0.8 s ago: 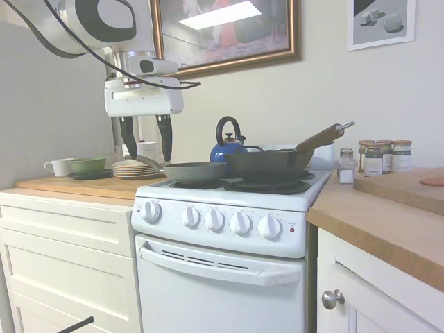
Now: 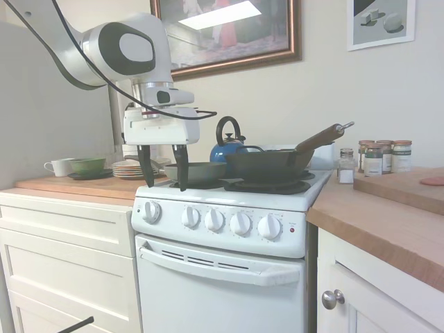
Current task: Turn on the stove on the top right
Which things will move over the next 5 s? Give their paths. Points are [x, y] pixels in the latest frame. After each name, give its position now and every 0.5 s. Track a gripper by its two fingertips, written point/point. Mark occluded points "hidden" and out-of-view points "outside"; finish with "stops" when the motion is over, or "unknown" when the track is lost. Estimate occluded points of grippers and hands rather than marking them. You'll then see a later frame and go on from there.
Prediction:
gripper: [179, 185]/[153, 183] [199, 203]/[173, 199] [209, 206]/[186, 203] [212, 207]/[199, 206] [213, 205]/[210, 204] [224, 206]/[224, 206] [235, 215]/[235, 215] stops

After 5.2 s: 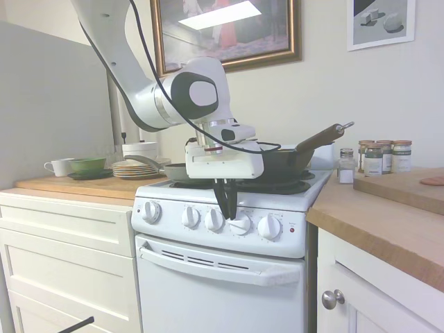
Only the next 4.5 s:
gripper: [230, 216]/[230, 216] [229, 223]/[229, 223] [231, 231]/[231, 231] [232, 236]/[232, 236] [233, 237]/[233, 237] [229, 233]/[229, 233] [202, 211]/[202, 211] [175, 181]/[175, 181] [179, 180]/[169, 181] [184, 178]/[165, 178]

